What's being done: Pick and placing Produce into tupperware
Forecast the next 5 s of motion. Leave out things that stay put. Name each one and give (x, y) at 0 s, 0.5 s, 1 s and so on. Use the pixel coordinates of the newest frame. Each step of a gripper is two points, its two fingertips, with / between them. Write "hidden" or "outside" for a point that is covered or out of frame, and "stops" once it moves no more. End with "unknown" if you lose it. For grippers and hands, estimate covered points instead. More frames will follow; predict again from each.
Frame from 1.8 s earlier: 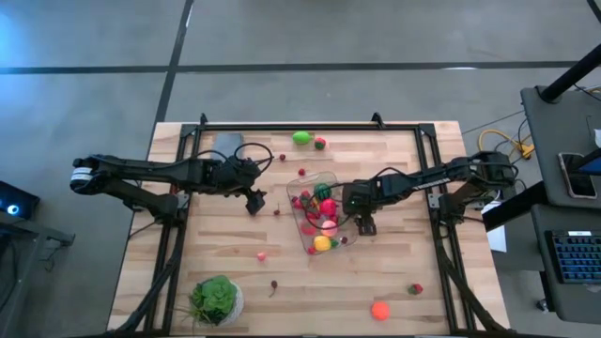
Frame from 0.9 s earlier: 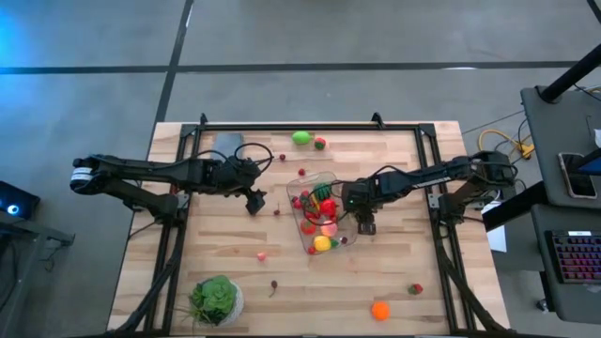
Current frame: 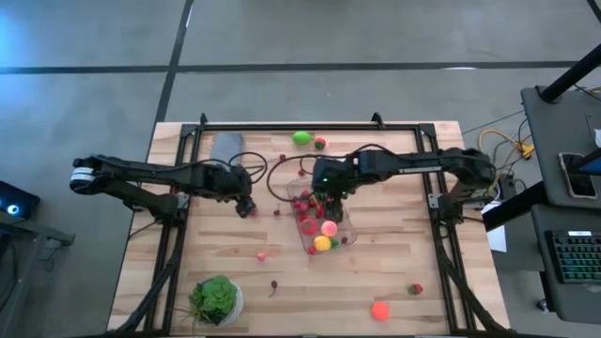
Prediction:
small red berry: (253, 212) (253, 212) hidden hidden hidden hidden hidden hidden (298, 201) stops
robot's left gripper: (240, 186)/(250, 198) (235, 205)/(249, 210) (241, 211)/(255, 217) (247, 209)/(257, 213) (250, 209)/(258, 213) (262, 203)/(268, 207) (289, 178)/(294, 184) (303, 191)/(307, 199) (304, 193)/(312, 207) (300, 193)/(307, 208) (302, 204)/(308, 218)
robot's right gripper: (322, 206)/(325, 192) (328, 181)/(336, 167) (328, 180)/(336, 166) (328, 178)/(335, 164) (327, 177)/(334, 163) (327, 176)/(334, 163) (347, 167)/(357, 155) (352, 169)/(362, 158) (359, 192)/(368, 179) (402, 248)/(411, 233) (422, 289)/(425, 272)

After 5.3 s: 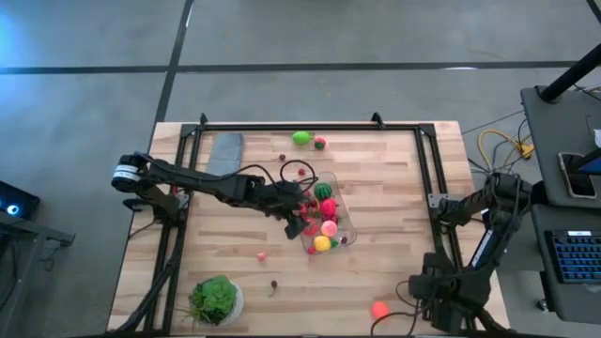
strawberry with green top: hidden hidden hidden hidden (368, 225) hidden (340, 233) stops
robot's left gripper: (303, 208)/(309, 222) (306, 208)/(313, 220) (306, 208)/(313, 220) (293, 216)/(300, 229) (280, 225)/(287, 239) (254, 227)/(266, 239) (241, 247)/(254, 259) (246, 255)/(260, 265) (254, 252)/(268, 261) (259, 254)/(269, 261) (261, 257)/(266, 261)
robot's right gripper: (419, 295)/(420, 277) (416, 293)/(417, 277) (417, 292)/(417, 282) (406, 254)/(409, 246) (367, 228)/(369, 222) (336, 236)/(340, 227) (353, 218)/(362, 203) (365, 216)/(375, 202) stops

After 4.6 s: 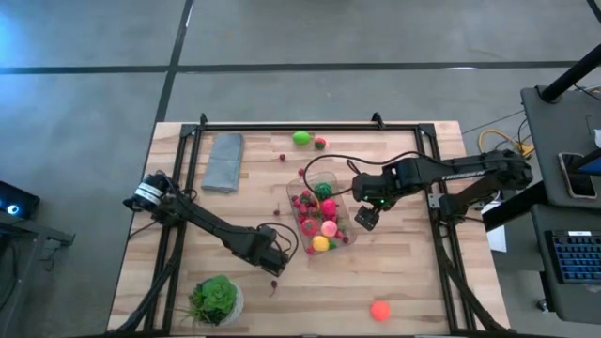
orange toy fruit: (380, 310) (380, 310) (380, 310) (380, 310) (380, 310) (380, 310) (380, 310) (374, 314) (370, 315) (368, 316) (372, 321)
small pink fruit: hidden hidden hidden (315, 209) (334, 232) (341, 241) stops
robot's left gripper: (259, 255)/(269, 261) (262, 257)/(266, 261) (285, 228)/(288, 233) (312, 206)/(317, 211) (290, 230)/(295, 242) (266, 255)/(270, 267) (260, 260)/(264, 272) stops
robot's right gripper: (364, 216)/(374, 202) (364, 216)/(374, 202) (367, 204)/(377, 192) (381, 200)/(393, 189) (388, 210)/(400, 197) (393, 265)/(394, 247) (399, 314)/(398, 296) (384, 329)/(385, 310) (377, 325)/(381, 307) (366, 326)/(369, 303) (363, 326)/(366, 302)

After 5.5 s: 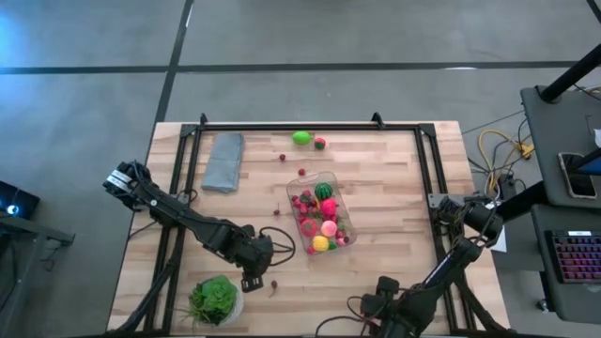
orange toy fruit: (374, 320) (374, 319) (366, 290) (358, 261) (346, 230) (319, 232) (310, 238) stops
robot's left gripper: (259, 260)/(261, 272) (259, 260)/(261, 272) (259, 260)/(261, 272) (259, 260)/(261, 272) (260, 258)/(262, 270) (264, 257)/(268, 271) (271, 269)/(279, 281) (268, 280)/(275, 289) (275, 286)/(280, 292) (275, 284)/(280, 290) (274, 282)/(277, 285)
robot's right gripper: (369, 323)/(373, 301) (366, 321)/(371, 298) (363, 314)/(368, 296) (358, 302)/(365, 286) (339, 235)/(350, 222) (325, 225)/(337, 211) (343, 240)/(356, 225) (351, 242)/(364, 227) stops

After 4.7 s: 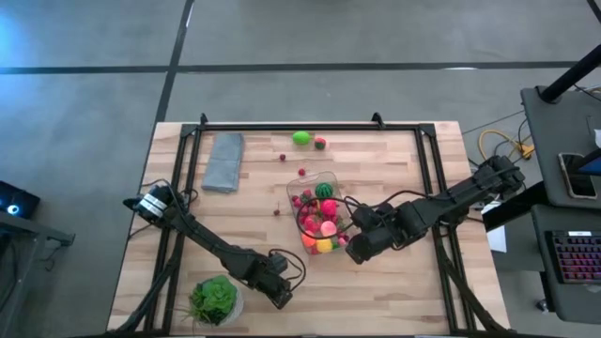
robot's left gripper: (274, 283)/(278, 287) (277, 276)/(280, 279) (293, 231)/(295, 235) (306, 208)/(311, 215) (273, 201)/(284, 208) (271, 213)/(279, 223) (270, 211)/(280, 220) (276, 206)/(282, 217) (275, 208)/(278, 219) (273, 210)/(275, 218) (274, 209)/(276, 215)
robot's right gripper: (351, 241)/(364, 226) (351, 241)/(364, 227) (355, 240)/(368, 226) (372, 220)/(388, 208) (387, 199)/(402, 187) (387, 180)/(405, 170) (387, 175)/(406, 167) stops

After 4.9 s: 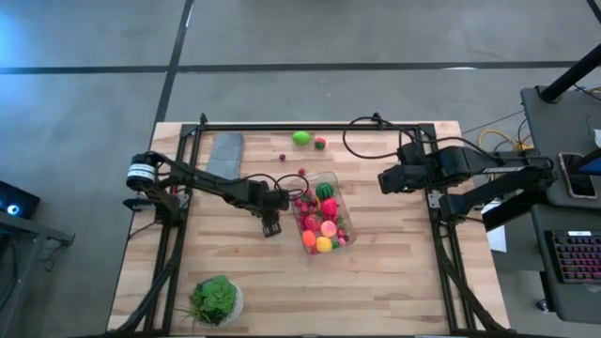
robot's left gripper: (274, 210)/(276, 216) (275, 203)/(278, 212) (277, 202)/(281, 212) (281, 205)/(284, 212) (279, 207)/(280, 212) (281, 207)/(283, 211) (279, 208)/(280, 210) (279, 207)/(280, 208) (295, 177)/(296, 179) (312, 183)/(316, 190) (276, 155)/(286, 161)

